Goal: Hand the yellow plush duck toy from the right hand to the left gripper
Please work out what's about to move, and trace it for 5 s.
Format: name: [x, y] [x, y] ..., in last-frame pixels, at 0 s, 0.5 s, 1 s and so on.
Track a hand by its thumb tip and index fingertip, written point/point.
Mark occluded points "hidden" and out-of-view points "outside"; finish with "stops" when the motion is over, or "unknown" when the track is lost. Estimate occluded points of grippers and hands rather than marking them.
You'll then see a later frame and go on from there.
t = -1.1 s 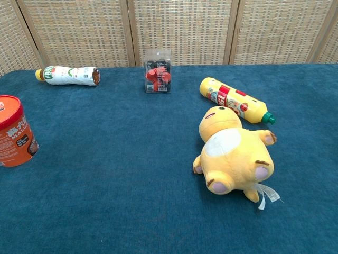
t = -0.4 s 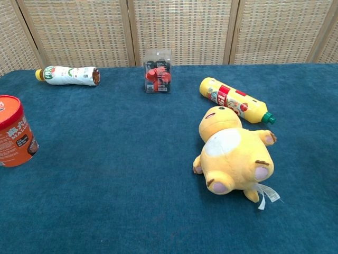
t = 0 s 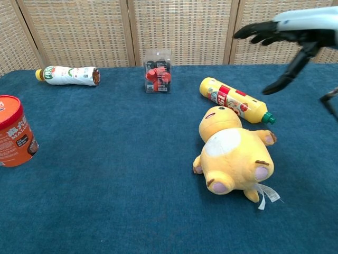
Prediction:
yellow plush duck toy: [234, 152] [234, 152] [239, 153] [233, 140] [198, 81] [168, 36] [161, 37] [151, 29] [152, 28] [148, 30] [143, 30]
right robot hand: [264, 93]/[234, 36] [217, 125]/[193, 83] [225, 134]/[208, 110] [222, 119]/[210, 96] [191, 55]/[178, 30] [162, 2]/[148, 0] [151, 8]/[138, 0] [134, 0]/[124, 0] [134, 0]/[125, 0] [136, 1]/[127, 0] [137, 2]/[128, 0]
left robot hand: outside outside outside outside outside [44, 66]/[60, 16] [117, 47]/[127, 26] [142, 40]/[139, 33] [145, 36]/[140, 30] [145, 35]/[138, 31] [141, 36]/[134, 32]

